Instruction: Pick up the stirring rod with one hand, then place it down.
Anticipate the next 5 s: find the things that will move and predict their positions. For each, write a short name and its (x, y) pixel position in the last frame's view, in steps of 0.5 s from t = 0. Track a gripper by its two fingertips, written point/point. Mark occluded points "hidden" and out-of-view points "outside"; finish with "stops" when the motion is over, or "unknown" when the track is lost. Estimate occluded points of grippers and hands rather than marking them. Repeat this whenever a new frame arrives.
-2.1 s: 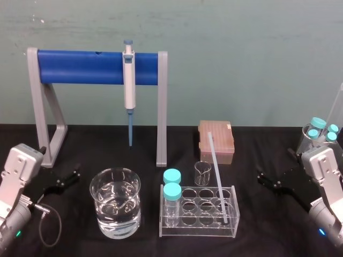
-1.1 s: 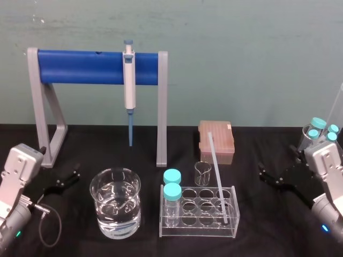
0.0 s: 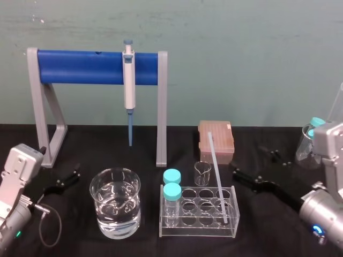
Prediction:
white stirring rod: (218, 177) (218, 177) (218, 177) (218, 177) (218, 177) (219, 177) (220, 176) (221, 174) (224, 168) (229, 153) (227, 134)
robot's right gripper: (231, 162)/(259, 149) (210, 162)/(237, 148) (199, 162)/(224, 148) (201, 160)/(226, 148) (199, 158)/(222, 147) (203, 155)/(215, 149) (209, 153)/(211, 151) (208, 152)/(211, 150) (212, 147)/(215, 146) (217, 129)/(220, 128) (220, 106)/(223, 105)

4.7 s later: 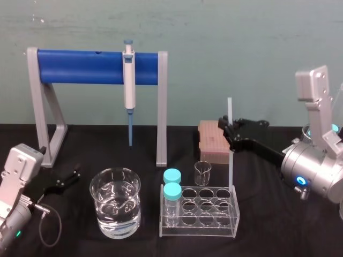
white stirring rod: (230, 145) (225, 127) (218, 127) (218, 127) (218, 127) (218, 127) (219, 127) (220, 127) (222, 126) (234, 128) (238, 138)
robot's right gripper: (219, 121)/(222, 119) (214, 102)/(217, 101) (206, 102)/(209, 101) (207, 102)/(210, 101) (207, 102)/(210, 101) (207, 102)/(210, 101) (207, 102)/(210, 101) (207, 102)/(210, 101) (208, 102)/(211, 101) (223, 102)/(226, 101) (229, 115)/(232, 113)

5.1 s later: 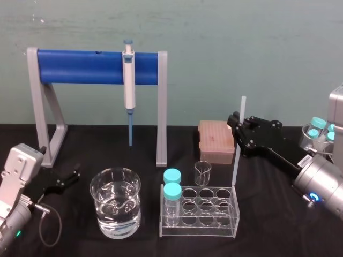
white stirring rod: (238, 141) (232, 145) (228, 151) (227, 161) (226, 171) (222, 175) (218, 176) stops
robot's right gripper: (229, 117)/(232, 115) (223, 121)/(225, 120) (219, 128)/(221, 126) (217, 139)/(220, 137) (218, 150)/(220, 148) (216, 155)/(219, 153) (212, 155)/(226, 146) (217, 151)/(244, 138) (243, 139)/(275, 131) (241, 143)/(272, 138) (241, 150)/(272, 146)

